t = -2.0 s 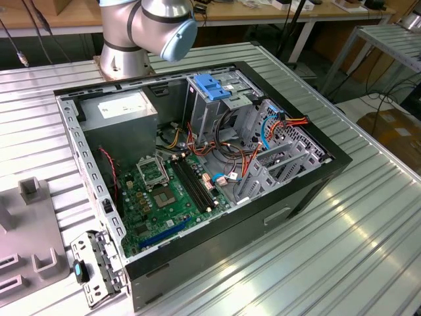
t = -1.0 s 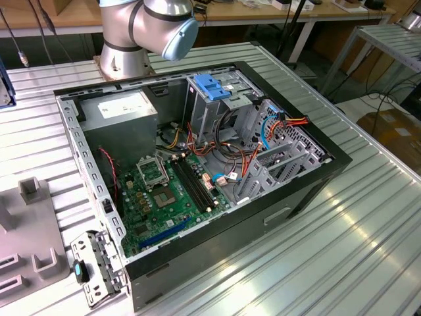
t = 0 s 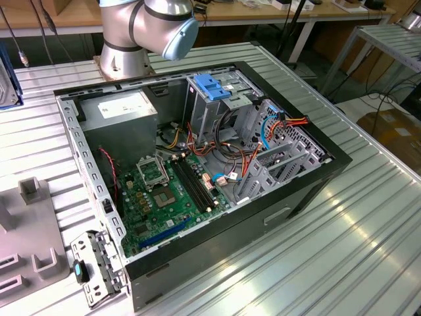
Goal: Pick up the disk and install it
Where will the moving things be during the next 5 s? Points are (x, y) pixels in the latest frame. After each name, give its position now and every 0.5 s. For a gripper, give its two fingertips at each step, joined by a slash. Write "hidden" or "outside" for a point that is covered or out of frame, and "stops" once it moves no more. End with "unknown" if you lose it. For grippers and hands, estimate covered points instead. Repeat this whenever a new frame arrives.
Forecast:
hard disk in blue caddy: (8, 80) (9, 78) (10, 75) (11, 72) (11, 69) (12, 67) (13, 65) (14, 63) (14, 61) (16, 59) (18, 57)

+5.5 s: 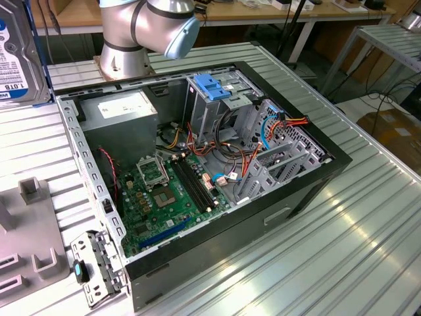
hard disk in blue caddy: (19, 55) (21, 54) (23, 53) (25, 52) (27, 51) (29, 50) (31, 49) (34, 49) (37, 49) (40, 51) (45, 52)
gripper: outside outside outside outside outside outside outside outside outside outside outside/(2, 40)

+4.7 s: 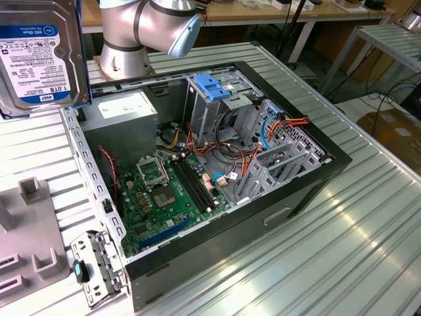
hard disk in blue caddy: (41, 53) (49, 52) (60, 50) (71, 49) (81, 47) (92, 45) (108, 44) (116, 45) (122, 48) (125, 50) (130, 52)
gripper: outside (5, 25)/(8, 39) (22, 24)/(26, 38) (38, 23)/(43, 36) (51, 23)/(56, 35) (63, 22)/(68, 35) (78, 21)/(85, 33) (91, 22)/(98, 34) (95, 25)/(102, 38) (98, 27)/(105, 40) (101, 30)/(109, 42)

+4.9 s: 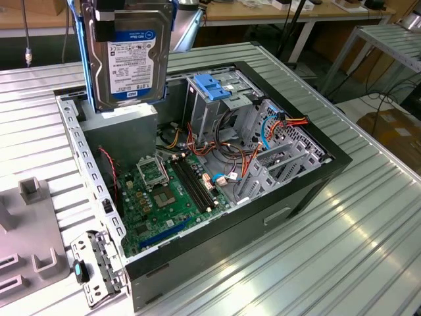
hard disk in blue caddy: (128, 51) (137, 53) (146, 55) (155, 57) (164, 58) (166, 58) (166, 58) (168, 60) (169, 61) stops
gripper: (101, 29)/(108, 42) (106, 34)/(113, 47) (115, 36)/(123, 50) (131, 36)/(139, 49) (141, 35)/(150, 48) (142, 35)/(151, 47) (142, 35)/(151, 48) (143, 37)/(152, 49) (145, 39)/(154, 51) stops

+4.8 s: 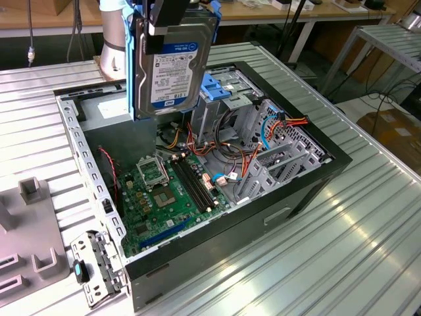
hard disk in blue caddy: (171, 63) (171, 64) (172, 64) (173, 65) (173, 66) (175, 67) (177, 68) (179, 70) (182, 73) (184, 75) (186, 77)
gripper: (146, 41)/(155, 53) (147, 41)/(156, 54) (147, 42)/(157, 55) (148, 43)/(157, 56) (149, 43)/(158, 56) (150, 44)/(159, 57) (152, 46)/(161, 59) (154, 49)/(164, 62) (157, 52)/(167, 65) (159, 53)/(169, 67) (161, 55)/(171, 69)

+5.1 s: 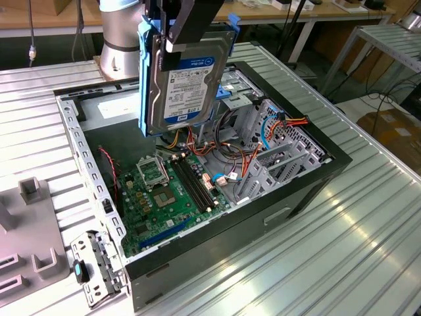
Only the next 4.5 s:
hard disk in blue caddy: (187, 78) (190, 77) (193, 77) (195, 77) (197, 77) (199, 78) (201, 78) (203, 78) (204, 78) (207, 78)
gripper: (161, 55)/(171, 69) (166, 55)/(176, 69) (169, 55)/(180, 69) (172, 55)/(182, 69) (174, 56)/(184, 70) (176, 56)/(187, 70) (178, 57)/(189, 71) (180, 57)/(191, 71) (183, 58)/(194, 72) (185, 58)/(196, 72)

